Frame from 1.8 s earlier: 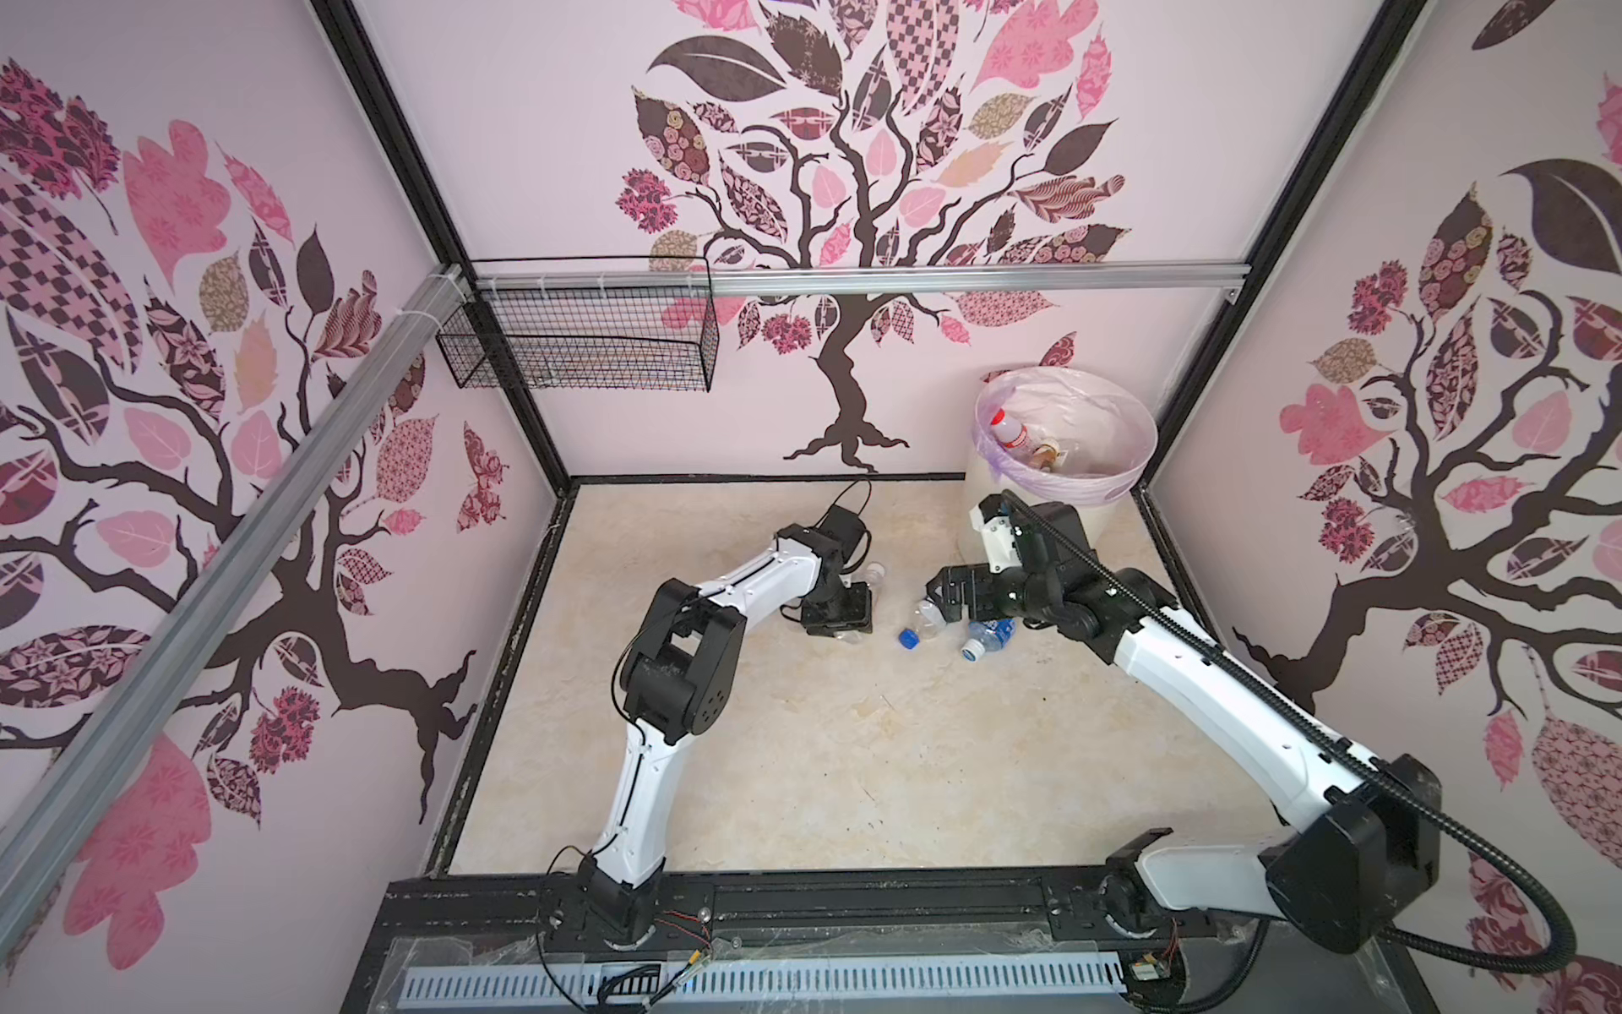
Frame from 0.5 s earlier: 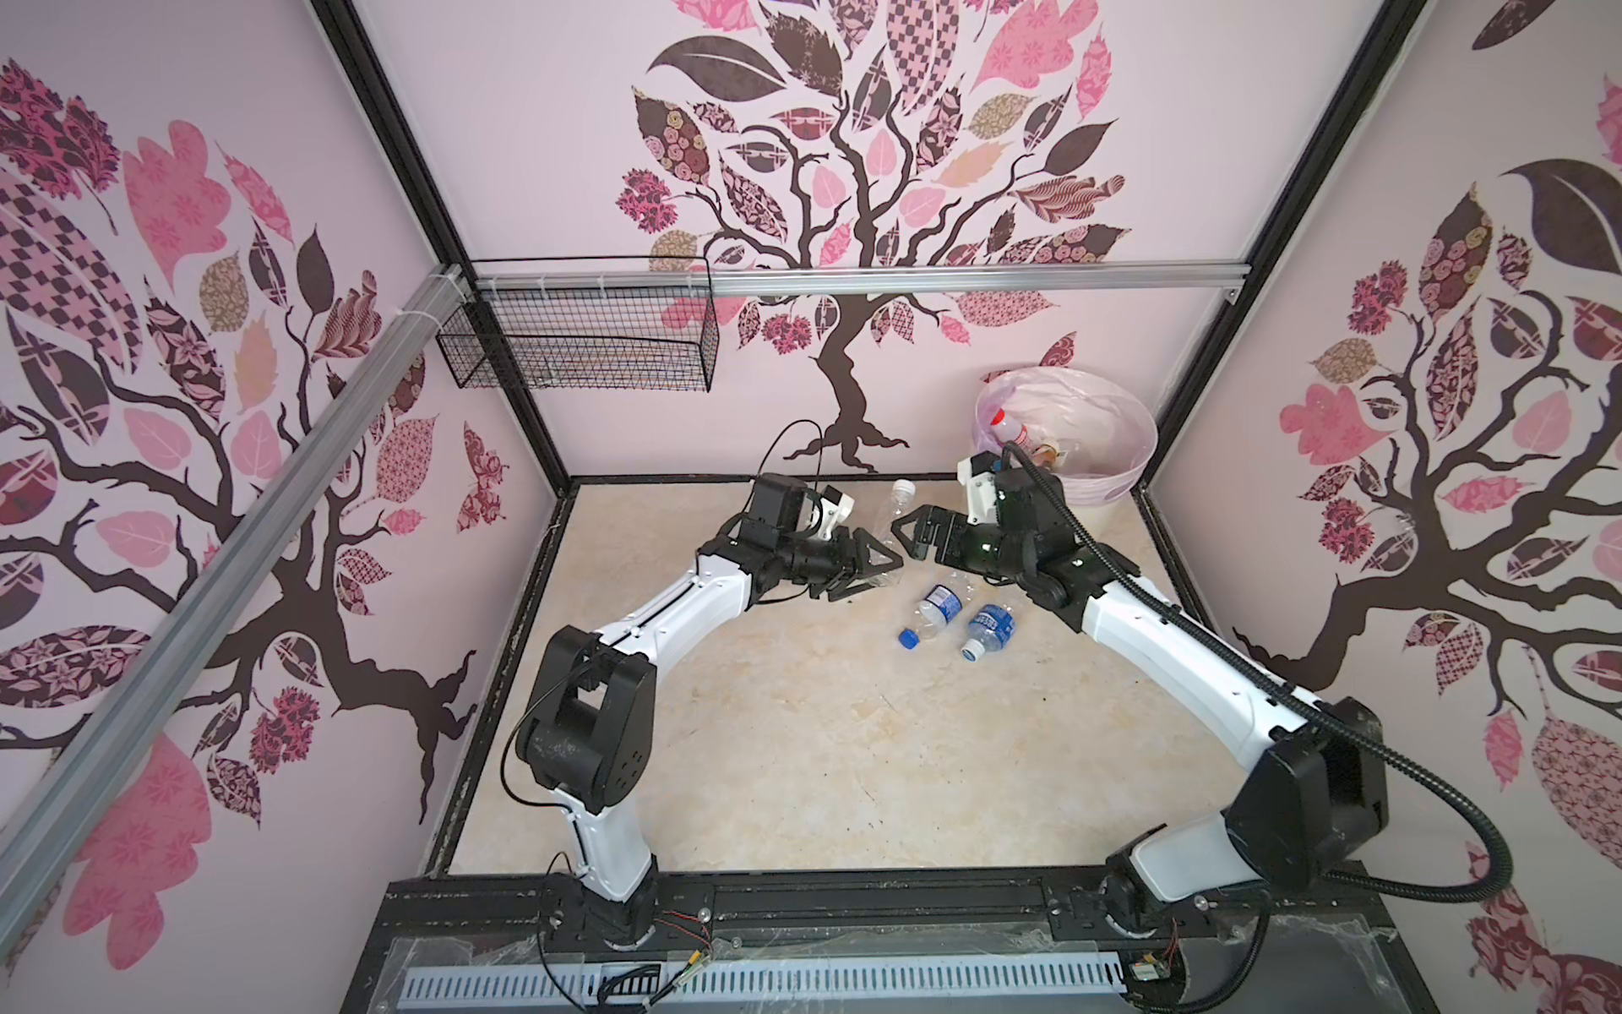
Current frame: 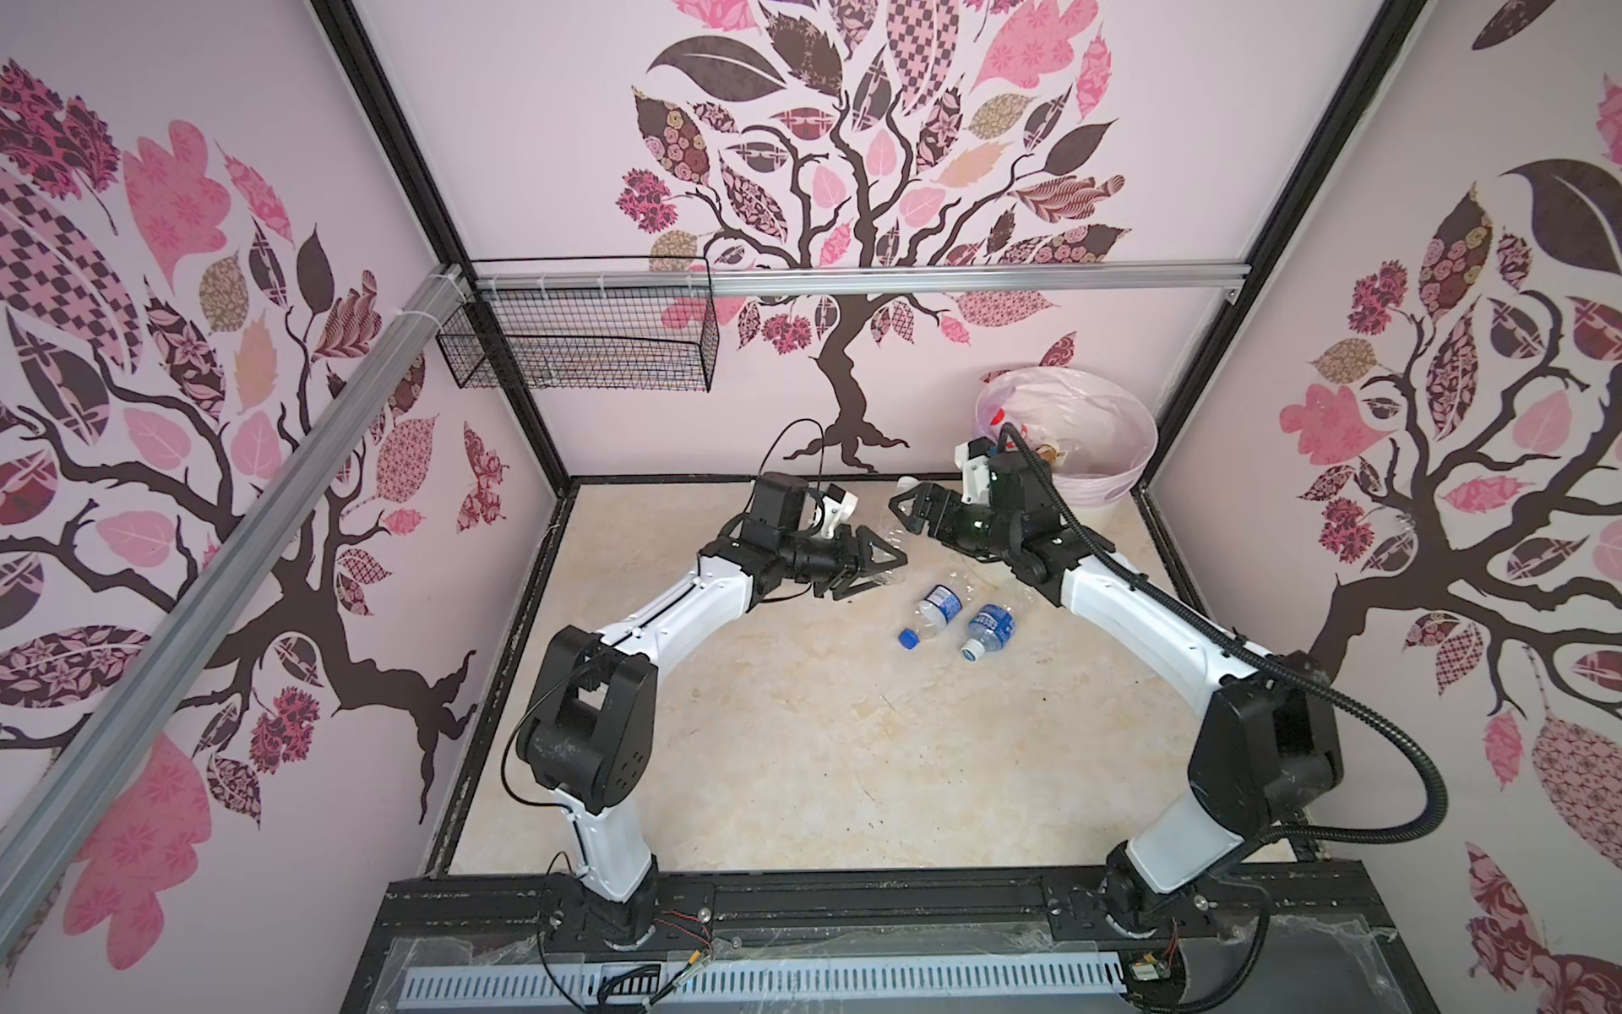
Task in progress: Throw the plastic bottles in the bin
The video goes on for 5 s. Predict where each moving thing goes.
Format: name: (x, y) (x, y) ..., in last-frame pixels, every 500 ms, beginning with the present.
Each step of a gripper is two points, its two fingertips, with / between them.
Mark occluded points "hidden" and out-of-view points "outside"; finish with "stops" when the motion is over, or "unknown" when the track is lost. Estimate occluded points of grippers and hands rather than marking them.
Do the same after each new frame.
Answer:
clear bottle with white cap: (884, 525) (882, 523) (879, 522) (882, 517) (885, 511) (948, 456) (1045, 376) (1144, 298) (1109, 356) (1048, 429) (1052, 441)
robot's left gripper: (885, 577)/(905, 560) (885, 577)/(905, 560) (884, 580)/(905, 561) (883, 581)/(907, 560) (880, 581)/(907, 559) (870, 582)/(906, 559) (876, 573)/(918, 559) (916, 482)/(964, 481) (910, 511)/(959, 508) (898, 540)/(947, 537) (885, 568)/(936, 562)
robot's right gripper: (889, 503)/(927, 521) (878, 504)/(902, 519) (878, 505)/(895, 516) (881, 505)/(896, 514) (887, 496)/(903, 504) (911, 472)/(926, 480) (933, 440)/(951, 447) (1143, 263)/(1169, 273) (1046, 369)/(1104, 391) (1061, 350)/(1123, 374) (1037, 436)/(1095, 459)

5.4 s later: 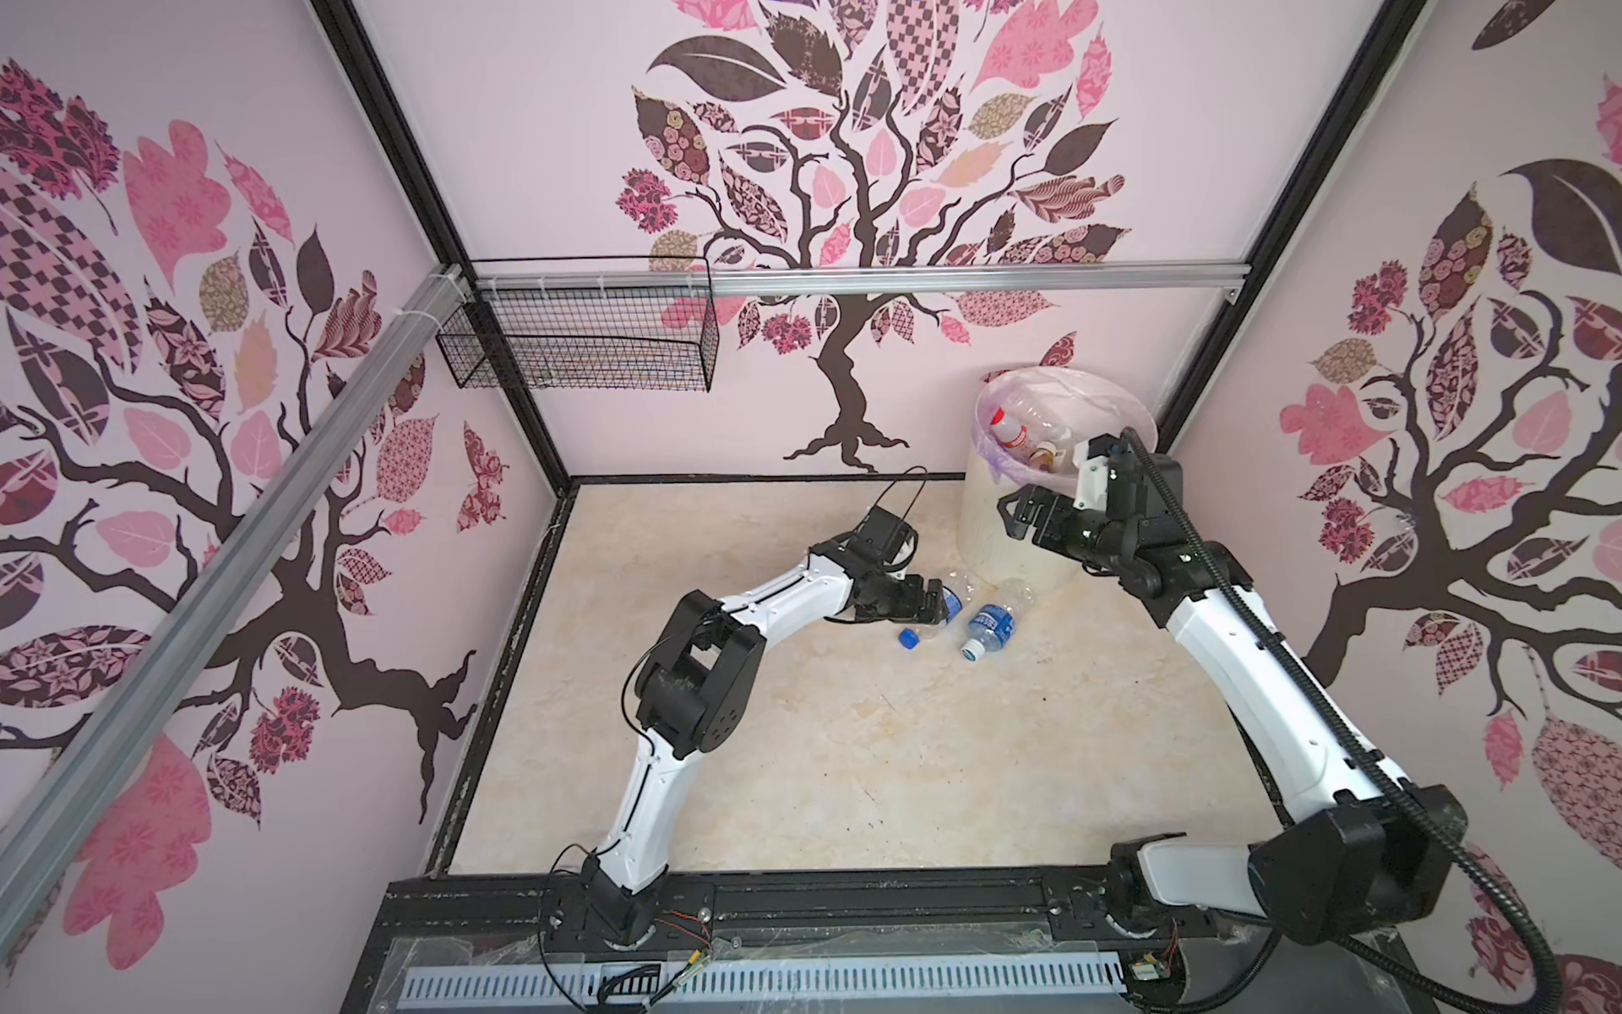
blue-label bottle with blue cap: (938, 608) (938, 608) (938, 608) (938, 606) (892, 550) (894, 552) (893, 554) (890, 548) (925, 496) (1033, 414) (1076, 437)
robot's left gripper: (891, 612)/(943, 612) (889, 621)/(939, 625) (907, 619)/(945, 624) (910, 617)/(938, 621) (871, 572)/(898, 567) (878, 573)/(902, 565) (874, 581)/(898, 571) (871, 583)/(899, 571) (857, 581)/(899, 567) (880, 526)/(930, 516) (900, 535)/(953, 529)
robot's right gripper: (999, 503)/(1052, 523) (1000, 499)/(1051, 518) (999, 500)/(1050, 519) (997, 499)/(1047, 519) (956, 523)/(1006, 538) (920, 527)/(963, 546) (884, 530)/(917, 548) (878, 526)/(900, 540) (891, 488)/(915, 501) (1113, 337)/(1138, 357) (1119, 337)/(1160, 372)

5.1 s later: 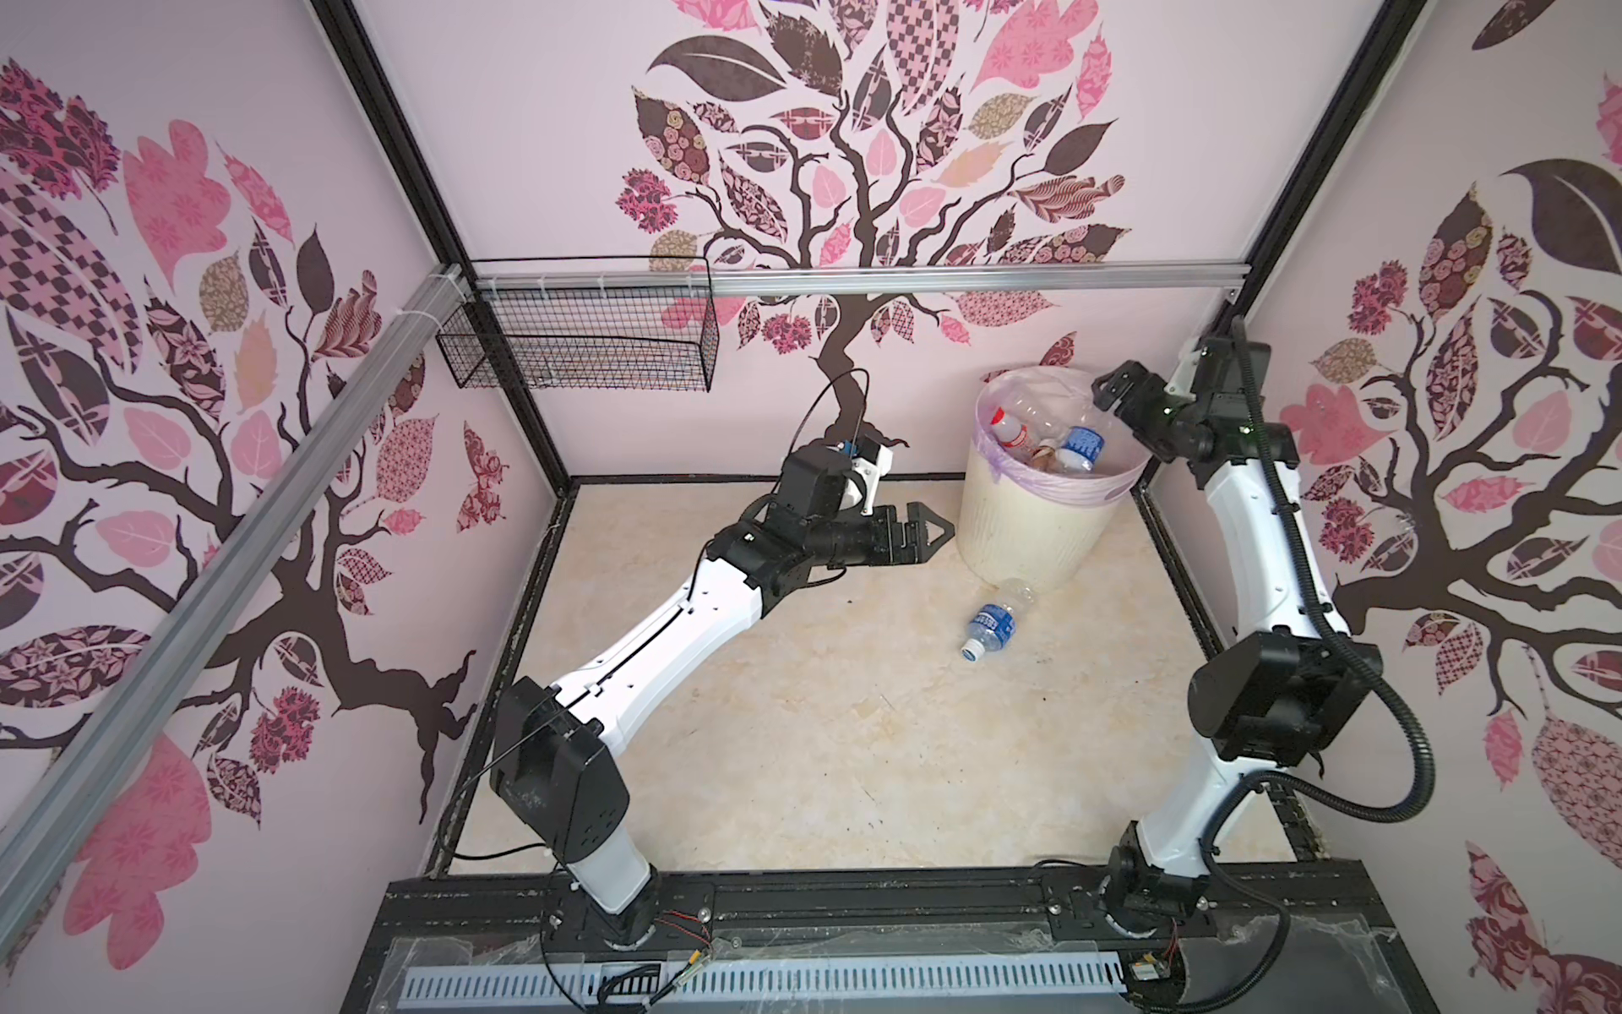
blue-label bottle with white cap: (993, 621) (993, 621) (993, 621) (993, 621) (993, 621) (981, 630) (937, 608) (891, 571) (885, 565) (890, 549) (929, 498)
robot's left gripper: (899, 536)/(951, 531) (896, 563)/(949, 559) (925, 621)/(979, 623) (953, 620)/(1005, 620) (964, 625)/(1009, 626) (964, 633)/(997, 635) (895, 616)/(925, 608) (871, 591)/(897, 578) stops
robot's right gripper: (1096, 379)/(1140, 418) (1134, 320)/(1181, 362) (1078, 459)/(1132, 490) (1046, 540)/(1094, 569) (1041, 544)/(1088, 571) (1041, 544)/(1087, 571) (1025, 562)/(1065, 592) (950, 572)/(984, 600) (904, 544)/(934, 573) (881, 520)/(902, 545) (871, 520)/(889, 539)

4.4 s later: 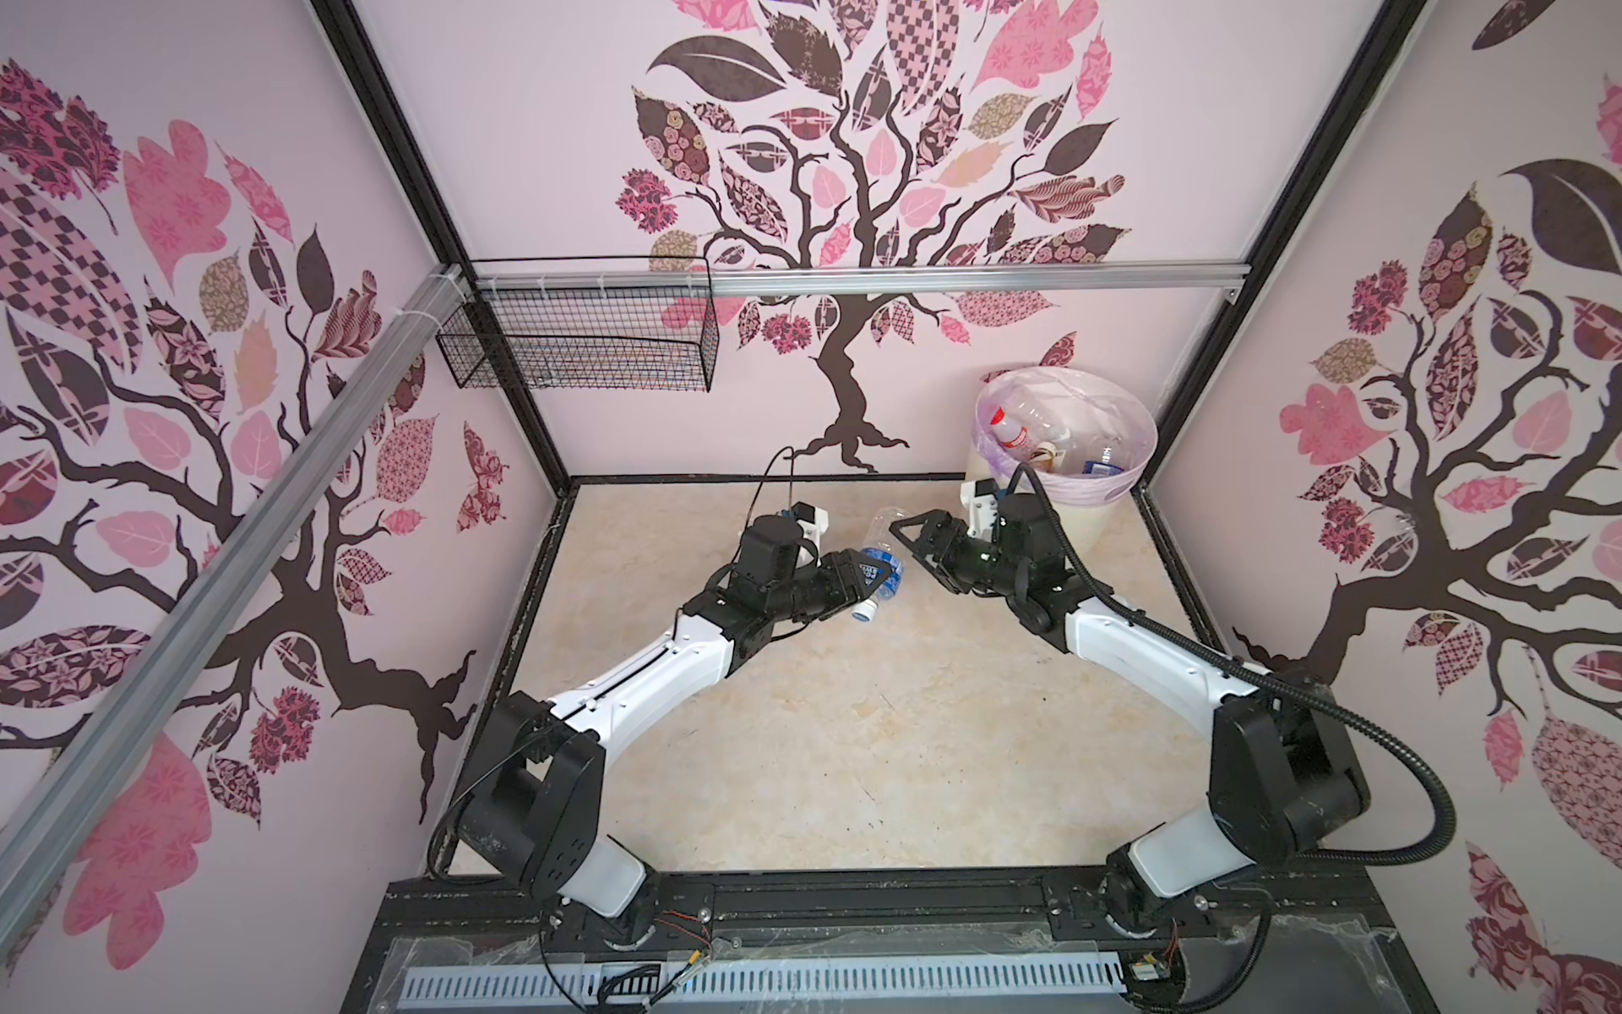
blue-label bottle with white cap: (879, 563) (919, 511) (958, 460) (1148, 353) (1082, 469) stops
robot's left gripper: (865, 586)/(890, 572) (869, 590)/(897, 575) (850, 579)/(894, 561) (863, 532)/(909, 518) (864, 544)/(910, 530) (784, 517)/(838, 502) (608, 542)/(676, 517) (603, 624)/(664, 609) stops
robot's right gripper: (890, 527)/(912, 553) (870, 528)/(886, 548) (935, 423)/(953, 442) (1166, 272)/(1185, 299) (1101, 344)/(1134, 388) (1056, 360)/(1102, 391) (951, 564)/(1005, 570) (1012, 627)/(1076, 629) (1053, 619)/(1119, 633) (1044, 611)/(1108, 621) (1041, 612)/(1105, 620)

